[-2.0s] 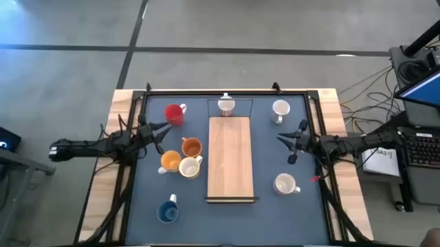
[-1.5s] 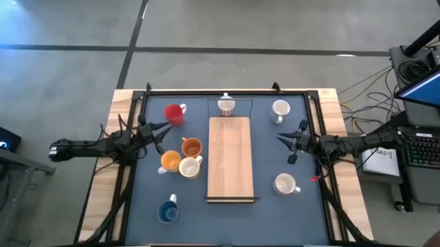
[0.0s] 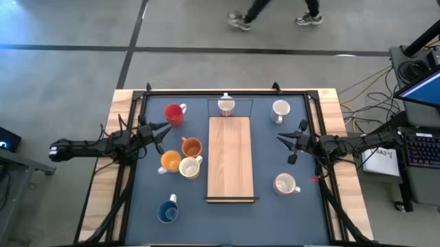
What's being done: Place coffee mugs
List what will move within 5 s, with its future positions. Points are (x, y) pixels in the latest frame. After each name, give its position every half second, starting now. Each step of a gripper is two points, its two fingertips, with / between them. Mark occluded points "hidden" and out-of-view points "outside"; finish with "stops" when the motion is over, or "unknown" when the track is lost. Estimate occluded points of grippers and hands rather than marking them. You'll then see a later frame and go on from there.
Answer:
robot's left gripper: (170, 123)/(172, 127) (170, 123)/(172, 127) (170, 123)/(172, 127) (170, 123)/(172, 127) (170, 123)/(172, 127) (164, 120)/(165, 123) (154, 131)/(153, 135) (159, 131)/(157, 135) (178, 130)/(177, 134) (199, 123)/(201, 126) (182, 112)/(183, 116)
robot's right gripper: (275, 139)/(276, 137) (275, 139)/(276, 137) (275, 139)/(276, 137) (275, 139)/(276, 137) (275, 139)/(276, 137) (275, 135)/(276, 134) (273, 128)/(274, 126) (273, 129)/(274, 127) (278, 124)/(278, 121) (286, 120)/(287, 118) (292, 119)/(292, 117)

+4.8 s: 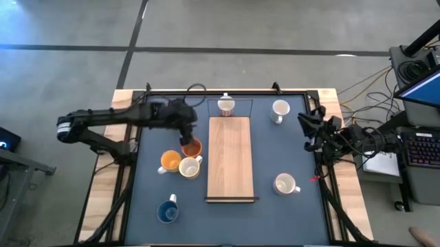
red mug: hidden (175, 115) (174, 115) (173, 115) hidden hidden (202, 126) (209, 124) (216, 122) (221, 120) (221, 120)
robot's left gripper: (193, 119)/(194, 123) (176, 110)/(181, 115) (175, 112)/(180, 118) (177, 116)/(180, 119) (178, 118)/(179, 118) (178, 116)/(178, 116) (200, 139)/(200, 139) (212, 141)/(212, 141) (216, 140)/(216, 140) stops

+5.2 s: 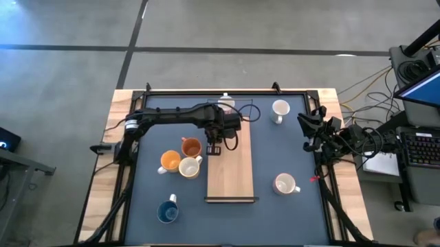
robot's left gripper: (217, 138)/(217, 139) (216, 136)/(216, 140) (222, 133)/(222, 137) (218, 149)/(218, 150) (217, 141)/(217, 141) (216, 130)/(216, 130) (220, 135)/(220, 135) (227, 140)/(227, 140) (217, 138)/(217, 138) stops
robot's right gripper: (291, 119)/(291, 117) (291, 119)/(291, 117) (290, 120)/(291, 118) (289, 121)/(289, 119) (288, 121)/(289, 119) (288, 121)/(289, 119) (288, 121)/(289, 119) (286, 123)/(287, 121) (286, 123)/(286, 121) (282, 125)/(283, 123) (274, 122)/(274, 120)

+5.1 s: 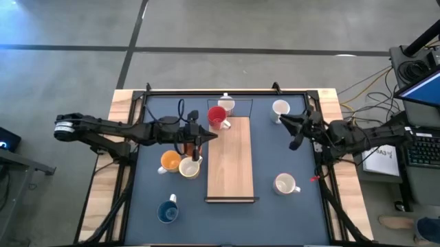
plain white mug: (280, 111) (280, 111) (280, 111) (280, 111) (280, 111) (280, 111) (280, 111) (280, 111) (280, 111) (274, 116) (268, 123)
robot's left gripper: (217, 136)/(217, 136) (216, 130)/(216, 130) (216, 129)/(216, 129) (217, 126)/(217, 126) (209, 118)/(209, 118) (209, 121)/(209, 121) (208, 123)/(208, 123) stops
robot's right gripper: (273, 121)/(274, 119) (275, 122)/(276, 120) (273, 123)/(276, 118) (269, 125)/(275, 117) (273, 116)/(279, 109) (270, 109)/(277, 103) (266, 109)/(273, 103) (268, 112)/(275, 106) (269, 117)/(275, 111) (270, 114)/(271, 113) (273, 113)/(273, 112)

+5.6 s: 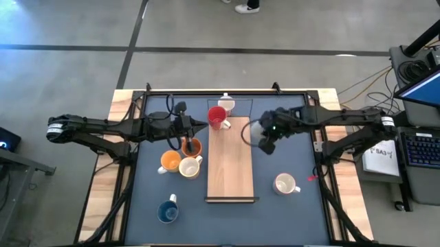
plain white mug: (260, 130) (250, 143) (242, 153) (241, 155) (240, 157) stops
robot's right gripper: (260, 134)/(260, 134) (245, 153)/(245, 153) (238, 167)/(238, 167) (241, 169)/(241, 169) (241, 167)/(241, 167) (240, 168)/(240, 167) (240, 168)/(240, 162) (238, 169)/(238, 162) (235, 170)/(235, 162) (249, 176)/(248, 171) (252, 182)/(252, 181)

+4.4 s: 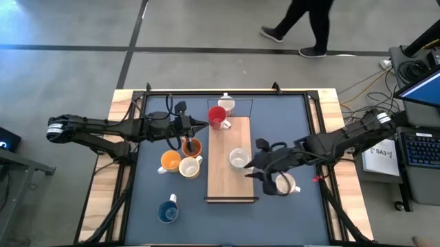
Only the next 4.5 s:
plain white mug: (239, 160) (239, 160) (239, 160) (239, 160) (239, 160) (237, 159) (236, 157) (236, 155) (235, 151) (235, 145)
robot's right gripper: (245, 175)/(245, 169) (253, 181)/(253, 179) (246, 184)/(246, 184) (243, 184)/(243, 184) (240, 184)/(240, 183) (236, 182)/(236, 182) (236, 176)/(236, 176) (238, 171)/(238, 171) (238, 160)/(238, 160) (238, 159)/(238, 159)

